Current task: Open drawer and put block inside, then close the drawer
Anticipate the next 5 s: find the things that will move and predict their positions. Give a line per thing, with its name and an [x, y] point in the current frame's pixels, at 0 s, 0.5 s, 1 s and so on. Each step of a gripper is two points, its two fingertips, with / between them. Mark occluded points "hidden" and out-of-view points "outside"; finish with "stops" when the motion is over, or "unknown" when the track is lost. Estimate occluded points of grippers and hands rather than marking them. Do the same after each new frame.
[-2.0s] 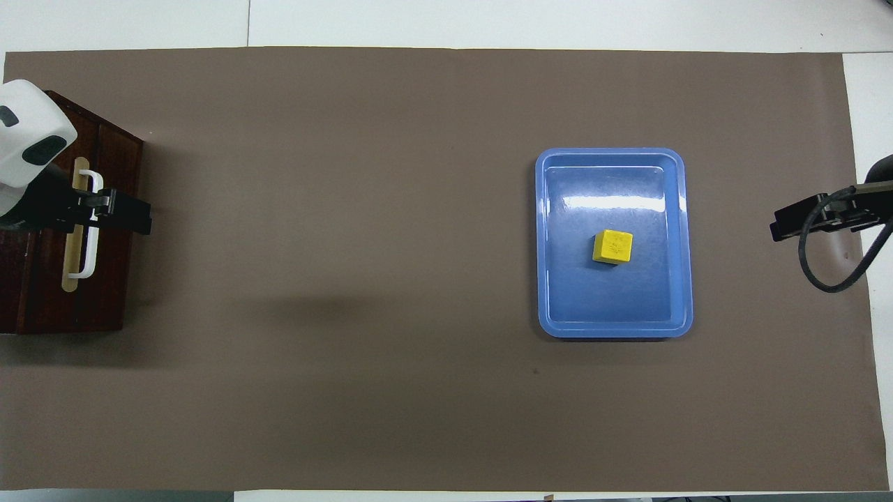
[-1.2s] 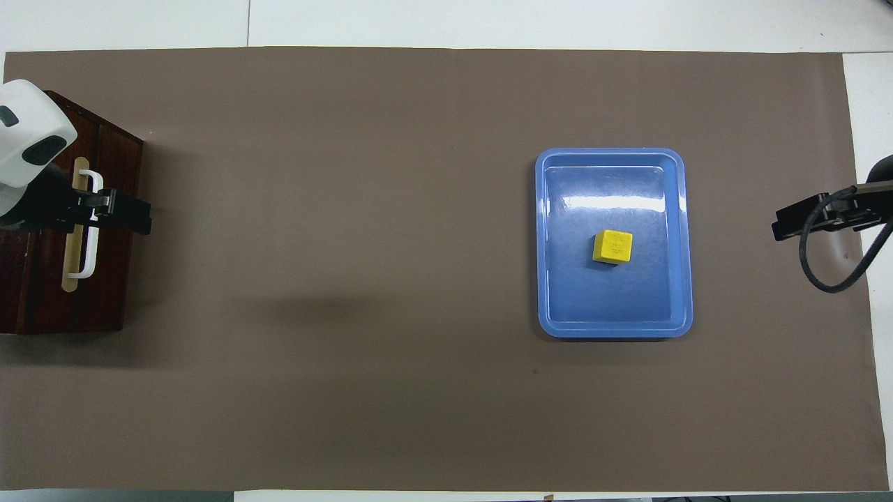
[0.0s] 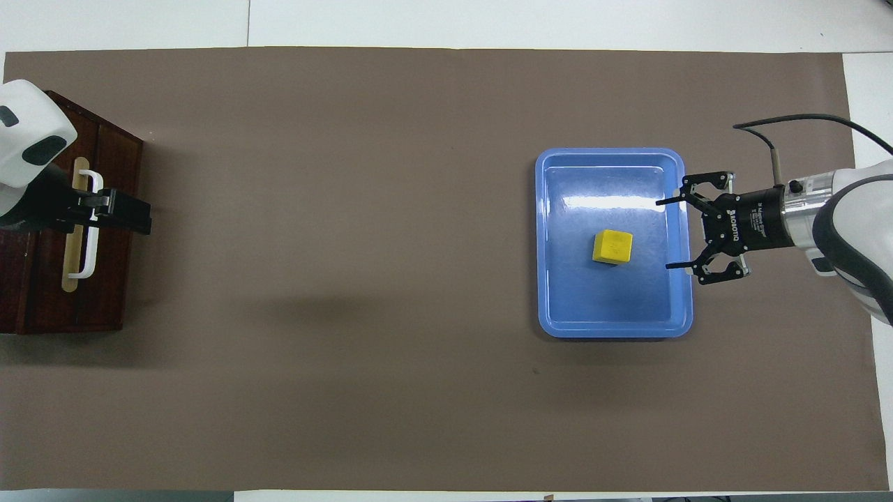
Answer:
yellow block: [613, 247] [613, 247] [613, 247] [613, 247] [613, 247] [613, 247] [612, 244] [609, 236] [585, 206] [576, 188] [578, 191]
robot's left gripper: [144, 224]/[71, 223] [144, 224]/[71, 223] [144, 224]/[71, 223] [144, 224]/[71, 223] [144, 224]/[71, 223] [144, 224]/[71, 223] [143, 224]/[71, 223] [123, 218]/[44, 207] [137, 194]/[68, 178] [134, 200]/[68, 183] [145, 215]/[81, 199]
robot's right gripper: [659, 266]/[651, 210] [638, 262]/[636, 210] [629, 255]/[629, 204] [626, 262]/[627, 212] [616, 261]/[619, 212] [613, 262]/[616, 213] [615, 264]/[617, 217] [606, 245]/[608, 216] [577, 218]/[576, 186] [581, 205]/[574, 167] [582, 210]/[574, 171]

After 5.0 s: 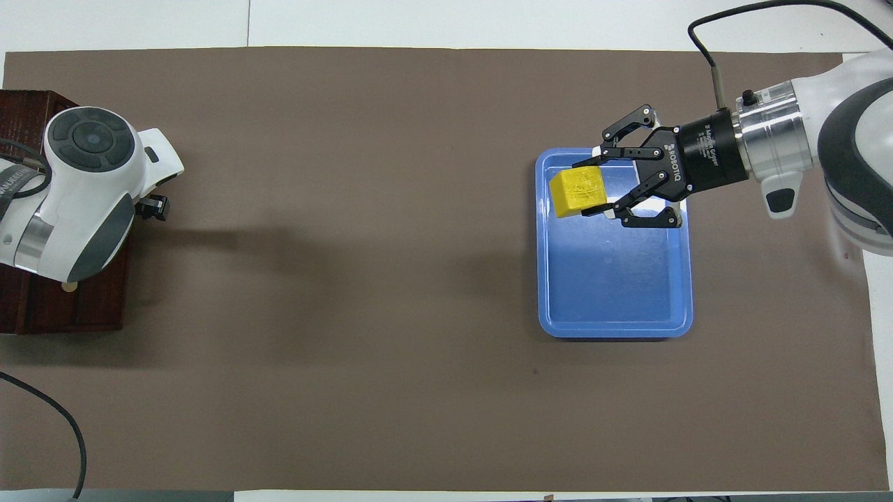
yellow block: [578, 191] [580, 192] [580, 192] [580, 192] [581, 191] [583, 181] [583, 177] [578, 178] [572, 177] [537, 174] [476, 178]
wooden drawer with white handle: [59, 218] [59, 218] [73, 218] [83, 218] [90, 219] [98, 219] stops
robot's left gripper: [144, 214]/[80, 198] [154, 216]/[92, 200] [187, 215]/[127, 199] [205, 216]/[147, 200] [220, 219]/[163, 201] [228, 221]/[171, 204] [234, 223]/[177, 205] [234, 218]/[175, 201] [224, 200]/[157, 187] [259, 167]/[197, 200] [297, 150]/[280, 217]
robot's right gripper: [582, 210]/[574, 171] [585, 211]/[576, 172] [585, 210]/[576, 171] [585, 210]/[577, 171] [587, 202]/[580, 162] [587, 200]/[580, 160] [586, 197]/[580, 158] [580, 197]/[574, 158] [572, 194]/[567, 155] [517, 193]/[515, 153] [467, 198]/[467, 158]

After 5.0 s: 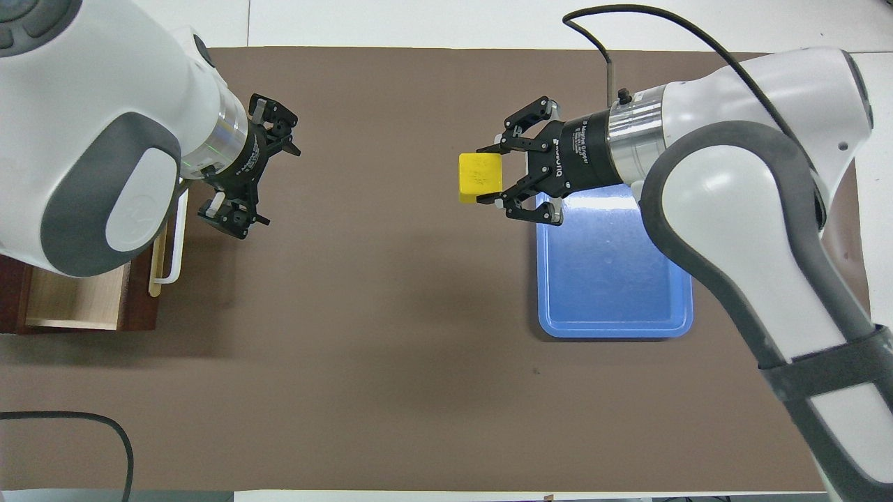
yellow block: [480, 177] [427, 188] [414, 195] [414, 196] [412, 200] [412, 201] [412, 201] [412, 201] [413, 198] stops
robot's left gripper: [294, 151]/[274, 216] [342, 141]/[342, 207] [369, 149]/[370, 214] [387, 167]/[390, 232] [397, 176]/[401, 241] [386, 175]/[392, 235] [387, 176]/[392, 233] [388, 182]/[392, 226] [390, 183]/[393, 222] [393, 175]/[396, 215] [390, 174]/[390, 214]
robot's right gripper: [471, 198]/[471, 158] [428, 209]/[429, 168] [417, 216]/[417, 176] [417, 217]/[417, 176] [411, 222]/[410, 182] [410, 223]/[409, 182] [410, 223]/[409, 182] [410, 222]/[410, 182] [412, 220]/[411, 179] [409, 238]/[409, 170] [409, 239]/[409, 169]

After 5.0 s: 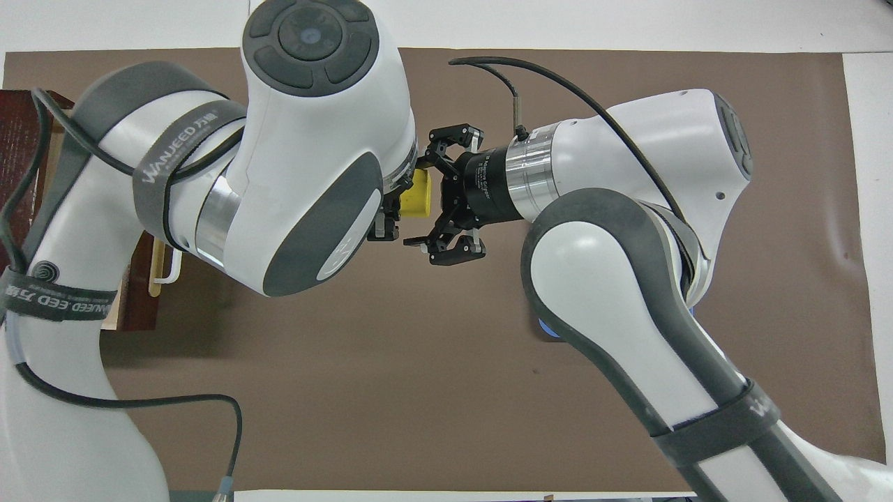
yellow block: [410, 192] [404, 191] [290, 172] [137, 173] [73, 193] [88, 209] [98, 214] [108, 217] stops
robot's left gripper: [390, 174]/[390, 214] [370, 173]/[368, 212] [260, 151]/[252, 188] [86, 150]/[74, 187] [66, 176]/[56, 212] [81, 194]/[78, 228] [88, 200]/[88, 234] [98, 203]/[98, 235] [102, 203]/[102, 235] [98, 189]/[99, 242] [111, 160]/[105, 223]
robot's right gripper: [409, 239]/[409, 169] [451, 205]/[456, 137] [545, 161]/[556, 93] [635, 182]/[620, 116] [698, 213]/[648, 176] [791, 225]/[721, 218] [887, 251]/[805, 263] [872, 252]/[793, 263] stops

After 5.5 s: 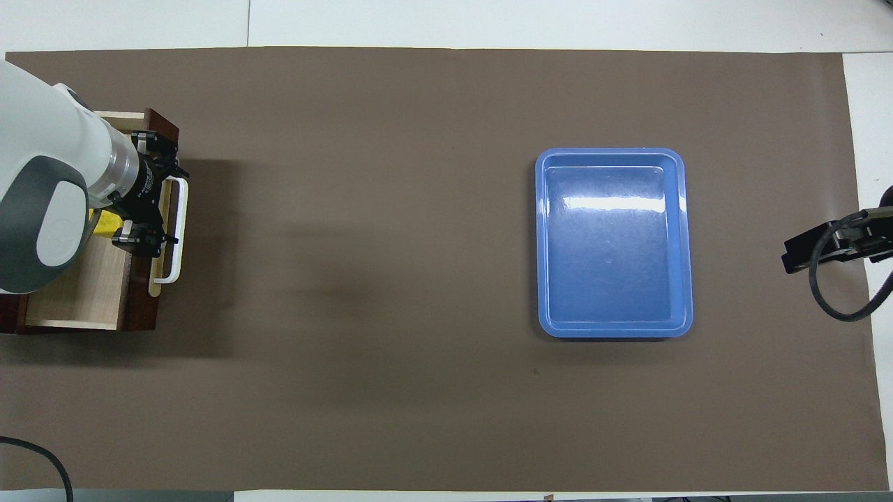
wooden drawer with white handle: [100, 219] [100, 219] [97, 219] [73, 218] [59, 218] stops
robot's left gripper: [179, 176]/[170, 236] [167, 184]/[157, 241] [158, 184]/[145, 241] [99, 182]/[86, 239] [63, 186]/[47, 243] [64, 187]/[48, 244] [114, 164]/[93, 223] [129, 174]/[73, 215] [130, 185]/[66, 212] [138, 199]/[70, 216] [138, 220]/[68, 228]

